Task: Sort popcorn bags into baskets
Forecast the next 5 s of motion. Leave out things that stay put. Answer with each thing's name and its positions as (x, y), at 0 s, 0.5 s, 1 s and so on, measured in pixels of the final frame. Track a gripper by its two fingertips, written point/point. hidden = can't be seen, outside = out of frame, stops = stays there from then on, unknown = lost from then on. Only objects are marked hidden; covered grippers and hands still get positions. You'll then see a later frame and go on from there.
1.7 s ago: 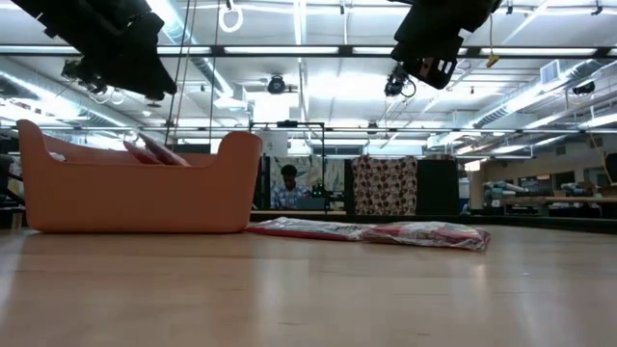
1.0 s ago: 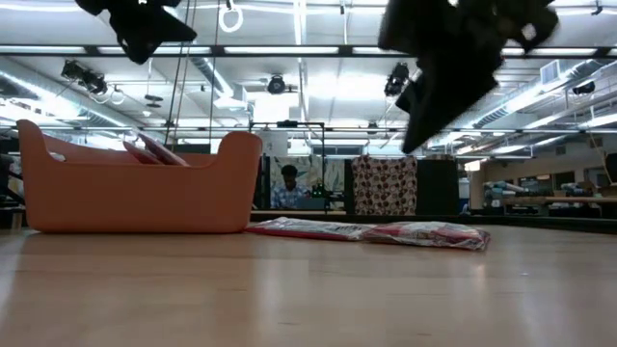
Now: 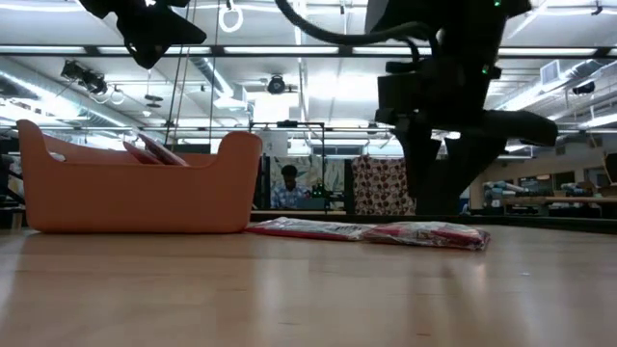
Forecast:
red popcorn bag: (425, 235) (422, 235) (426, 236) (431, 237) (431, 237) (441, 229) (427, 169) (414, 109) (375, 64) (320, 29) (255, 14)
robot's left gripper: (206, 35)/(194, 1) (206, 36)/(194, 2) (189, 67)/(166, 31) (186, 52)/(155, 3) (182, 36)/outside (189, 31)/outside (235, 81)/(212, 61) (293, 59)/(283, 62) (322, 48)/(314, 51) (309, 22)/(308, 20) outside
robot's right gripper: (443, 209)/(414, 197) (440, 231)/(421, 225) (447, 227)/(444, 227) (435, 207)/(418, 204) (448, 238)/(429, 233) (444, 218)/(443, 218) (437, 162)/(437, 162) (414, 102)/(414, 102) (381, 36)/(381, 37) outside/(387, 21) (420, 28)/(416, 51)

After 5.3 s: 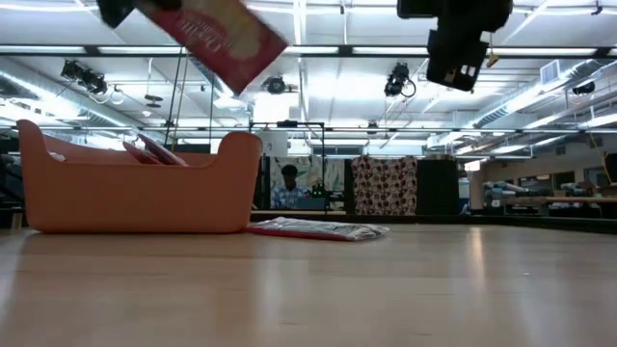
red popcorn bag: (208, 27) (185, 99) (177, 141) (178, 149) stops
red popcorn bag: (316, 229) (316, 229) (316, 229) (316, 229) (316, 229) (316, 229) (325, 225) (345, 223) (376, 227) (397, 231) (397, 231)
robot's left gripper: (185, 7)/(185, 4) (156, 110)/(159, 108) (155, 112)/(165, 104) (180, 65)/(185, 54) (175, 1)/outside outside stops
robot's right gripper: (435, 48)/(431, 69) (415, 48)/(412, 71) (408, 79)/(406, 98) (364, 137)/(363, 146) (338, 186)/(338, 184) (345, 208)/(350, 204) (373, 236)/(380, 233) (406, 244)/(407, 240) (442, 203)/(440, 202) (439, 207)/(435, 204) (453, 227)/(449, 224)

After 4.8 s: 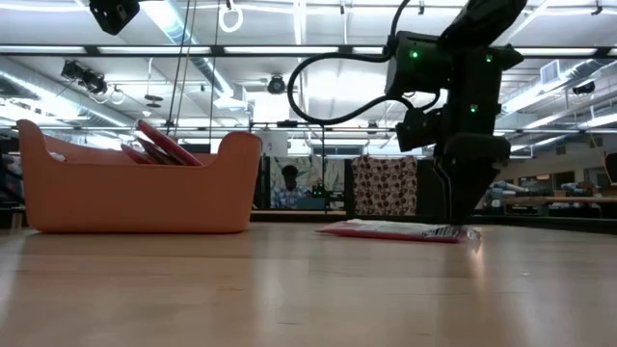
red popcorn bag: (397, 231) (397, 229) (397, 228) (394, 230) (395, 231) (397, 231) (396, 228) (389, 224) (376, 218) (355, 223) (343, 236)
robot's left gripper: outside outside (168, 5)/outside (201, 68)/(185, 50) (205, 58)/(187, 33) (233, 24)/(218, 1) outside outside (251, 73)/(231, 59) (289, 174)/(277, 182) (332, 201)/(329, 239)
robot's right gripper: (454, 227)/(449, 223) (455, 235)/(452, 234) (451, 220)/(450, 219) (423, 166)/(422, 166) (416, 193)/(412, 191) (450, 230)/(441, 225) (451, 235)/(448, 233) (442, 213)/(441, 213) (434, 203)/(434, 203) (416, 187)/(416, 187) (400, 171)/(400, 171)

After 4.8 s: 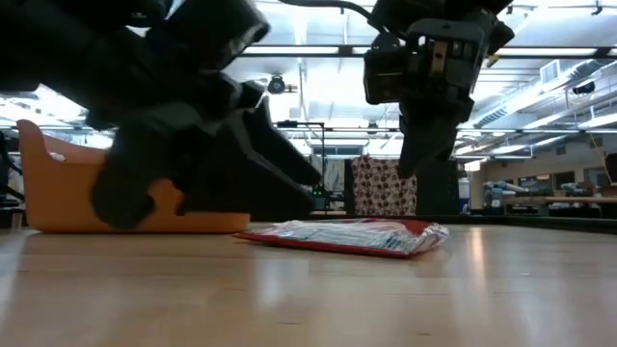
red popcorn bag: (343, 236) (343, 236) (343, 236) (343, 236) (343, 235) (368, 158) (349, 133) (335, 132) (266, 99) (198, 53) (204, 77)
robot's left gripper: (323, 182)/(322, 211) (324, 213)/(320, 251) (318, 189)/(313, 215) (304, 178)/(292, 203) (300, 182)/(286, 208) (301, 158)/(301, 186) (304, 150)/(307, 176) (308, 146)/(309, 150) (259, 110)/(257, 108) (191, 43)/(190, 39) (202, 61)/(202, 59)
robot's right gripper: (402, 174)/(402, 174) (406, 152)/(400, 155) (438, 164)/(404, 164) (429, 249)/(388, 230) (412, 239)/(410, 238) (351, 89)/(349, 90) (336, 30)/(335, 31) (327, 23)/(324, 27) (392, 58)/(382, 72) (418, 126)/(411, 129) (391, 120)/(383, 124)

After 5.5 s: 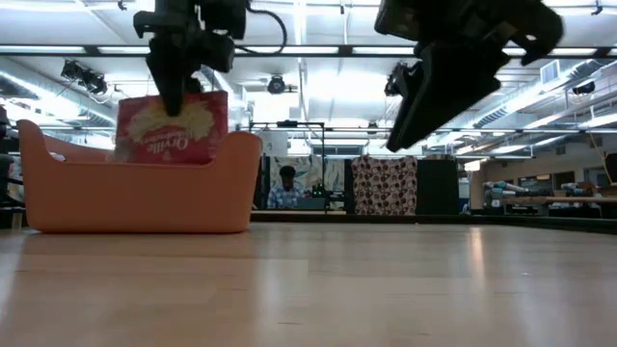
red popcorn bag: (172, 133) (171, 144) (166, 151) stops
robot's left gripper: (178, 120)/(177, 118) (180, 133)/(179, 131) (194, 142)/(187, 137) (216, 87)/(211, 79) (236, 20)/(229, 5) (223, 32)/(214, 16) (185, 27)/(176, 13) outside outside stops
robot's right gripper: (399, 144)/(388, 148) (425, 133)/(410, 140) (444, 121)/(426, 131) (431, 110)/(417, 121) (442, 103)/(433, 113) (445, 90)/(439, 101) (444, 82)/(442, 92) (445, 70)/(447, 79) stops

